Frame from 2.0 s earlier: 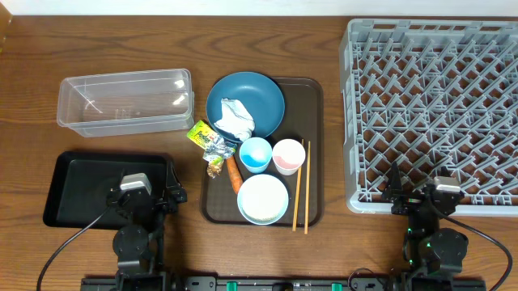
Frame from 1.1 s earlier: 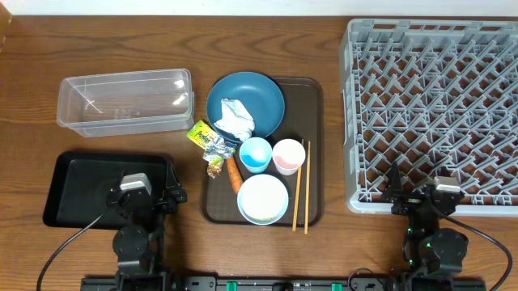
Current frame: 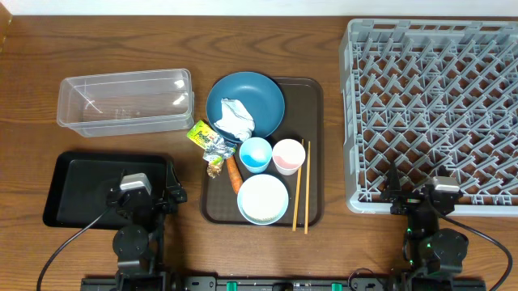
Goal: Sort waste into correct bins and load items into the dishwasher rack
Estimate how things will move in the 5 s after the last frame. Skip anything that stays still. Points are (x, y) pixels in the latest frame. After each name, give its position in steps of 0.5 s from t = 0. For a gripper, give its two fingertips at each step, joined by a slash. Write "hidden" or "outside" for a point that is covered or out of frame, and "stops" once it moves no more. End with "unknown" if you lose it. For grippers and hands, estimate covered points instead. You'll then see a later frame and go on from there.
black rectangular tray: (106, 190) (106, 190) (106, 190) (106, 190) (106, 190) (106, 189) (108, 184) (114, 161) stops
robot's left gripper: (127, 170)/(169, 163) (129, 169)/(170, 161) (115, 163)/(162, 155) (94, 164)/(135, 142) (100, 174)/(110, 162) (111, 174)/(112, 171) (119, 155)/(120, 153) (123, 129)/(125, 125) (125, 128)/(127, 124) (122, 145)/(133, 131) (189, 145)/(207, 140)
robot's right gripper: (392, 163)/(438, 166) (401, 152)/(450, 155) (406, 130)/(457, 133) (408, 125)/(457, 128) (409, 125)/(454, 128) (409, 126)/(454, 128) (409, 126)/(454, 128) (409, 126)/(454, 128) (409, 126)/(454, 128) (407, 125)/(456, 128) (401, 125)/(447, 128)

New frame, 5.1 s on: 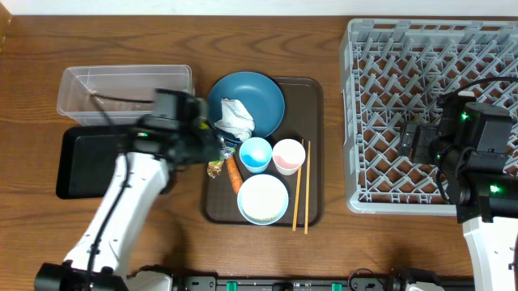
light blue cup: (256, 154) (256, 154) (256, 154) (254, 153) (256, 137) (260, 110) (283, 94) (316, 105) (320, 104) (319, 104) (332, 92)
robot's left gripper: (204, 147)/(223, 146) (231, 149)/(248, 151) (237, 149)/(246, 150) (242, 149)/(243, 149) (214, 131)/(215, 131) (233, 100)/(234, 100) (275, 96)/(276, 96) (304, 108)/(304, 107) (308, 108)/(308, 108) (307, 109)/(309, 106) (276, 110)/(281, 107)
robot's right gripper: (401, 125)/(447, 128) (401, 125)/(447, 129) (401, 125)/(447, 129) (401, 125)/(447, 129) (400, 125)/(448, 128) (356, 106)/(391, 93) (337, 119)/(344, 95) (325, 125)/(326, 97) (319, 119)/(319, 99) (319, 116)/(319, 99) (330, 100)/(334, 87)

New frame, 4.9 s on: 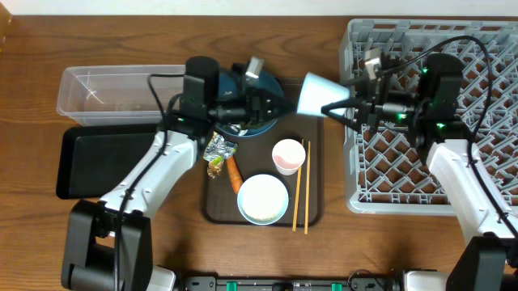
light blue cup: (323, 96) (369, 73) (422, 94) (499, 126) (513, 143) (515, 143) (507, 143) (506, 141) hidden hidden hidden
robot's left gripper: (288, 108)/(292, 106) (215, 117)/(223, 113) (165, 122)/(177, 119) (162, 123)/(173, 119) (162, 124)/(173, 120) (162, 125)/(174, 121) (161, 125)/(175, 121) (159, 126)/(177, 121) (186, 129)/(206, 125) (254, 144)/(272, 146) (265, 151)/(277, 152)
robot's right gripper: (324, 106)/(327, 92) (369, 81)/(378, 73) (423, 98)/(439, 104) (501, 126)/outside outside outside (511, 123)/outside (512, 82)/outside (389, 87)/(426, 92) (389, 93)/(428, 98) (390, 94)/(429, 99)

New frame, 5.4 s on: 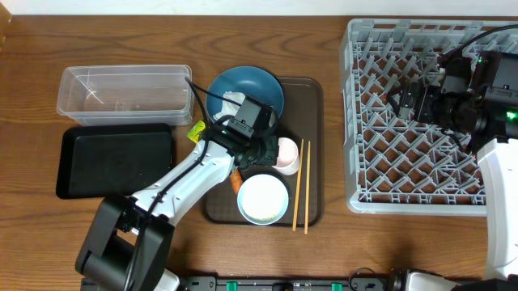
pink cup: (284, 155) (268, 123) (258, 105) (267, 103) (279, 103) (281, 100) (280, 99) (306, 95) (373, 87) (437, 88) (497, 103)
robot's left gripper: (271, 152)/(272, 152) (261, 137)/(262, 137) (234, 103)/(234, 102) (250, 105)/(250, 105) (264, 111)/(264, 110) (264, 108)/(265, 107) (264, 108)/(264, 107) (261, 109)/(264, 103) (201, 124)/(211, 120) (162, 130)/(173, 125) (162, 133)/(173, 128)
robot's right gripper: (390, 94)/(429, 100) (392, 94)/(432, 100) (358, 98)/(382, 89) (307, 112)/(312, 92) (279, 123)/(282, 97) (271, 122)/(277, 100) (272, 115)/(276, 98) (277, 110)/(282, 95) (340, 88)/(355, 80) (443, 98)/(468, 102) (490, 108)/(516, 117)

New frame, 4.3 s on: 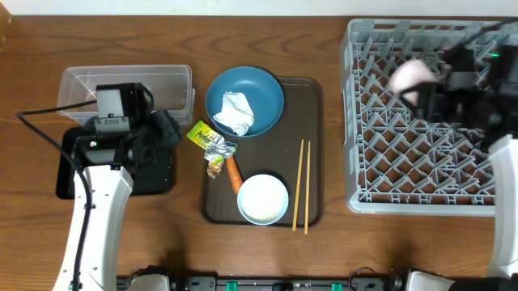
pink cup: (414, 82) (473, 97) (496, 110) (485, 119) stops
crumpled white napkin: (235, 114) (235, 114) (235, 114) (235, 114) (235, 114) (235, 114) (235, 114) (235, 114) (235, 114) (230, 114) (195, 111)
robot's left gripper: (166, 130)/(176, 124) (162, 132)/(173, 127) (162, 133)/(173, 128) (162, 134)/(173, 129) (163, 135)/(173, 130) (161, 137)/(175, 130) (160, 127)/(179, 119) (207, 98)/(226, 97) (220, 104)/(238, 104) (228, 114)/(236, 114) (223, 91)/(224, 91)
robot's right gripper: (408, 94)/(430, 94) (479, 102)/(505, 110) (493, 113)/outside (478, 105)/outside (476, 89)/(516, 107) (442, 79)/(471, 94) (357, 96)/(391, 98) (348, 106)/(384, 105) stops

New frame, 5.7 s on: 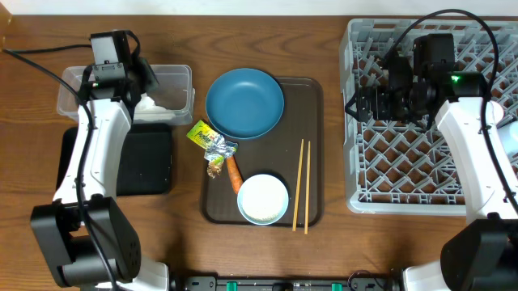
yellow foil wrapper: (210, 141) (210, 141) (211, 142) (215, 143) (215, 141) (191, 116) (151, 68) (163, 94) stops
robot's left gripper: (131, 80)/(145, 74) (179, 151)/(194, 145) (201, 155)/(219, 148) (204, 161)/(222, 153) (216, 155)/(217, 155) (189, 122)/(190, 122) (146, 87)/(154, 81) (146, 130)/(160, 122) (132, 158)/(147, 147) (117, 165)/(132, 153) (117, 165)/(132, 153)
robot's right gripper: (348, 107)/(384, 107) (348, 108)/(384, 107) (348, 108)/(384, 108) (348, 108)/(384, 108) (348, 109)/(384, 109) (348, 110)/(384, 109) (348, 110)/(384, 109) (348, 109)/(384, 108) (322, 92)/(362, 82) (265, 57)/(301, 44) (261, 86)/(291, 80)

